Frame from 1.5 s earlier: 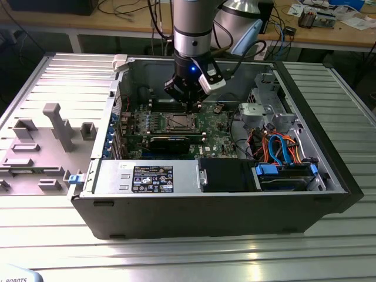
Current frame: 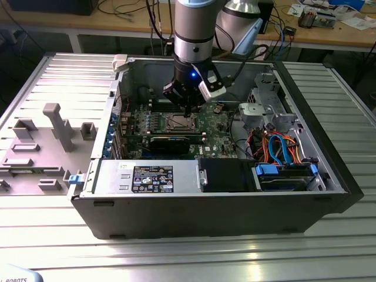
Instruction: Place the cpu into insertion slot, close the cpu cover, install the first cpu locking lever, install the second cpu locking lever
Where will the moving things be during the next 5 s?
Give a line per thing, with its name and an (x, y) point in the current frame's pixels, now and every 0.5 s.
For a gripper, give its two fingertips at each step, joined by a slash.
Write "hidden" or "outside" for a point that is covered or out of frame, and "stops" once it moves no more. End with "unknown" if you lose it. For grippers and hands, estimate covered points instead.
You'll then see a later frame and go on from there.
gripper: (188, 115)/(187, 115) (188, 115)/(187, 115) (187, 117)/(187, 117) (186, 119)/(185, 119) (185, 122)/(184, 122) (182, 123)/(182, 123) (177, 123)/(177, 123) (174, 125)/(173, 125) (171, 128)/(171, 128) stops

